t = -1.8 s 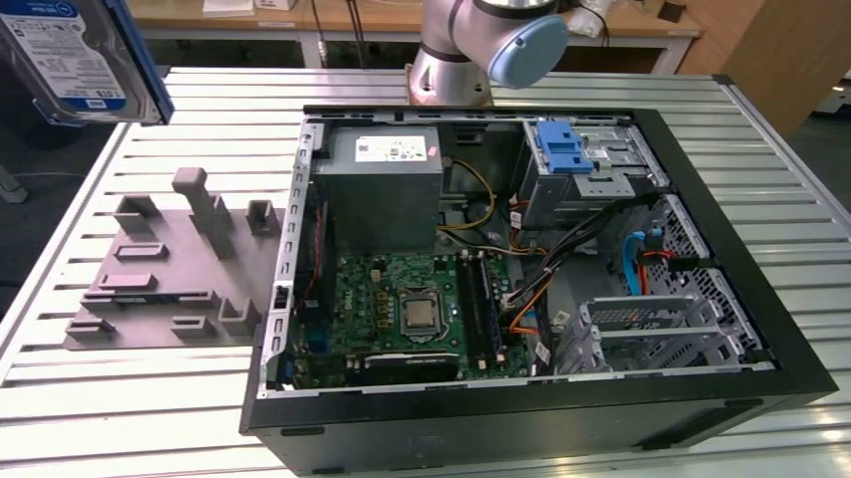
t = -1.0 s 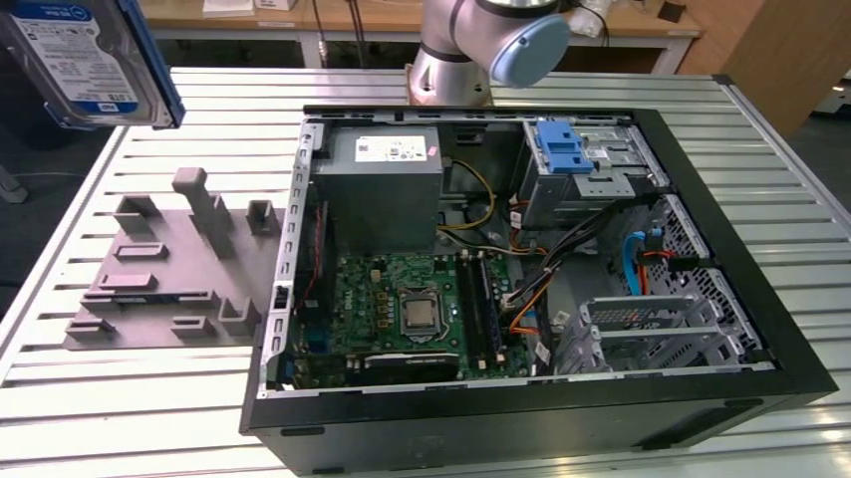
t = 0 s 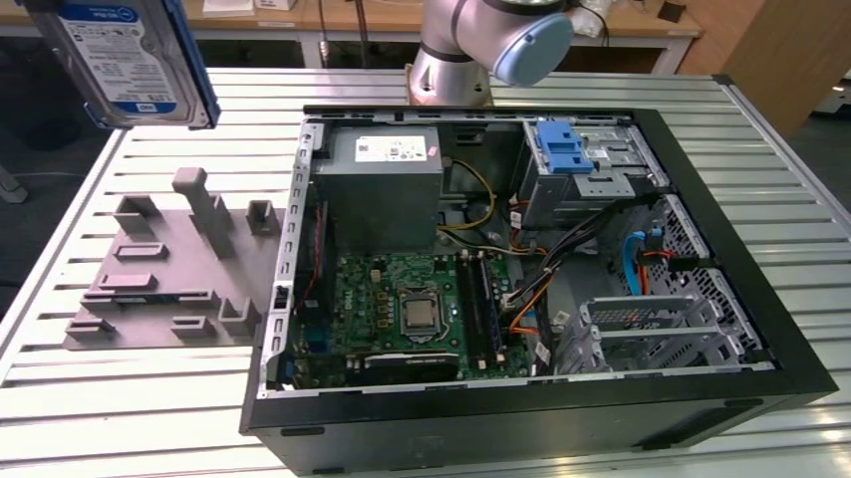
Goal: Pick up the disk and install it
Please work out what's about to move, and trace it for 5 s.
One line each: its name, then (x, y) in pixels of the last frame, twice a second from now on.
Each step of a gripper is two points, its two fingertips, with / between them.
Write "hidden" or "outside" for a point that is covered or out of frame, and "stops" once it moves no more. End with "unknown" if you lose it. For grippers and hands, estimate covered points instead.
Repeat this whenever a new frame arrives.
hard disk in blue caddy: (133, 52) (149, 52) (165, 52) (165, 52) (168, 54) (177, 59) (186, 64) (194, 69) (209, 72) (234, 72) (259, 73)
gripper: outside/(47, 8) outside/(69, 8) outside/(85, 9) outside/(86, 9) outside/(85, 9) (93, 1)/(77, 18) (90, 10)/(74, 28) (119, 13)/(105, 30) (151, 14)/(139, 32) (183, 15)/(172, 33) (212, 17)/(202, 35)

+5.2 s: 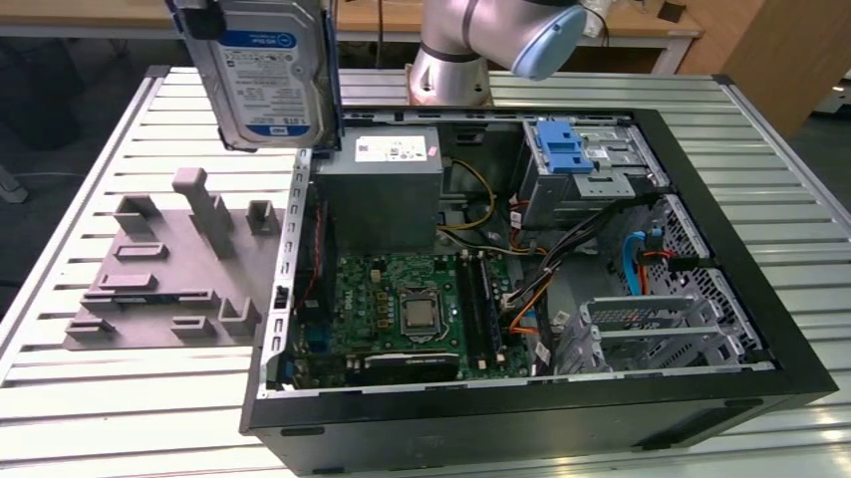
hard disk in blue caddy: (269, 73) (268, 81) (266, 92) (278, 97) (308, 99) (339, 101) (367, 102) (396, 103) (424, 103) (446, 105) (462, 108)
gripper: (217, 17)/(208, 35) (215, 25)/(206, 44) (212, 38)/(202, 57) (226, 45)/(217, 65) (258, 49)/(250, 69) (289, 51)/(284, 71) (320, 53)/(316, 73) (351, 55)/(348, 75) (381, 57)/(380, 77) (408, 58)/(409, 78) (417, 64)/(418, 85)

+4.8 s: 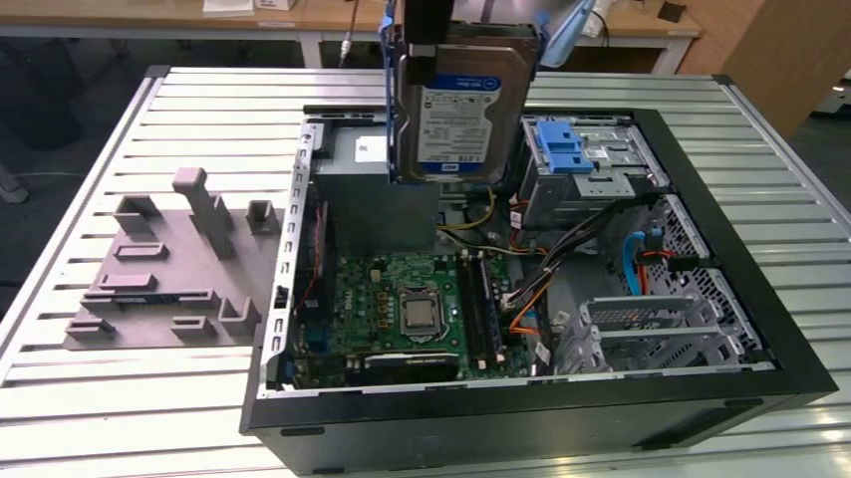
hard disk in blue caddy: (459, 106) (467, 110) (472, 113) (473, 113) (473, 113) (473, 113) (477, 122) (481, 131) (487, 139) (499, 142) (504, 157)
gripper: (415, 61)/(416, 81) (420, 68)/(421, 89) (430, 68)/(432, 89) (430, 68)/(432, 89) (430, 68)/(432, 89) (431, 68)/(432, 89) (431, 75)/(433, 96) (433, 89)/(435, 112) (439, 92)/(442, 115) (452, 96)/(455, 119) (454, 109)/(457, 134)

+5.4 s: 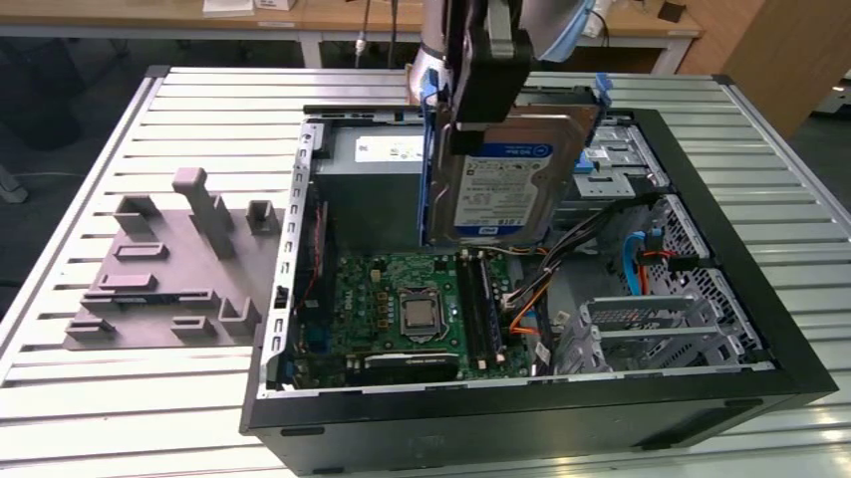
hard disk in blue caddy: (507, 170) (518, 180) (530, 190) (541, 200) (553, 210) (573, 215) (582, 225) (593, 232) (607, 234) (621, 236) (622, 236)
gripper: (456, 124)/(459, 150) (464, 135)/(468, 163) (490, 140)/(495, 167) (495, 151)/(501, 180) (501, 166)/(508, 196) (524, 171)/(532, 202) (532, 181)/(540, 212) (541, 189)/(551, 222) (563, 192)/(573, 224) (572, 192)/(583, 224) (573, 192)/(583, 224)

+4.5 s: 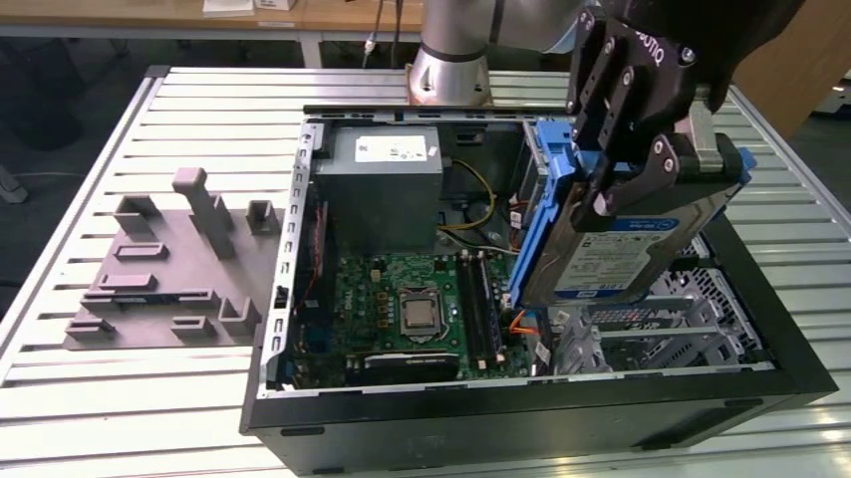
hard disk in blue caddy: (621, 236) (622, 236) (628, 238) (638, 242) (659, 242) (675, 243) (691, 246) (703, 248) (708, 249) (713, 251) (716, 253)
gripper: (572, 192)/(583, 224) (573, 192)/(583, 224) (575, 197)/(586, 229) (590, 198)/(603, 231) (612, 200)/(625, 232) (630, 201)/(645, 233) (653, 203)/(668, 235) (657, 206)/(673, 238) (661, 207)/(677, 239) (670, 208)/(686, 240) (672, 211)/(689, 243)

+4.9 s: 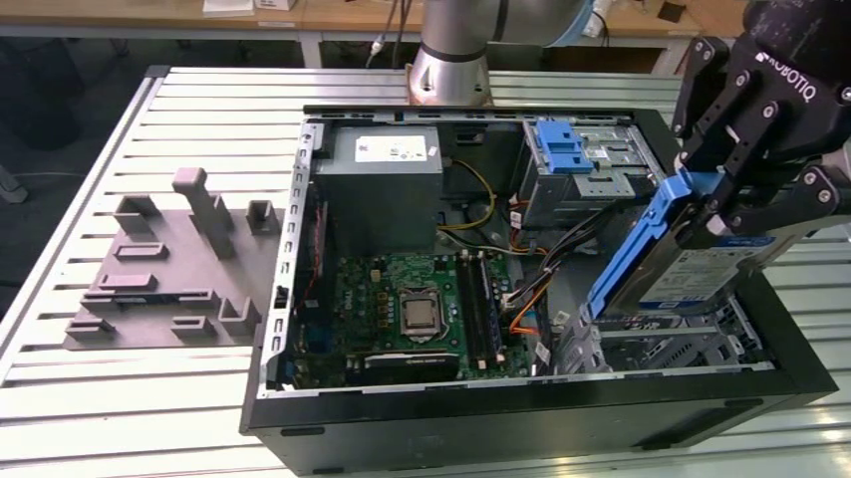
hard disk in blue caddy: (717, 252) (715, 256) (713, 259) (710, 262) (707, 266) (703, 270) (700, 274) (697, 278) (693, 283) (690, 287) (686, 292)
gripper: (672, 210)/(689, 242) (672, 214)/(689, 246) (671, 218)/(687, 250) (669, 221)/(684, 253) (665, 226)/(681, 257) (662, 230)/(677, 262) (658, 235)/(673, 267) (655, 240)/(669, 271) (652, 244)/(666, 275) (648, 249)/(662, 280) (645, 254)/(658, 284)

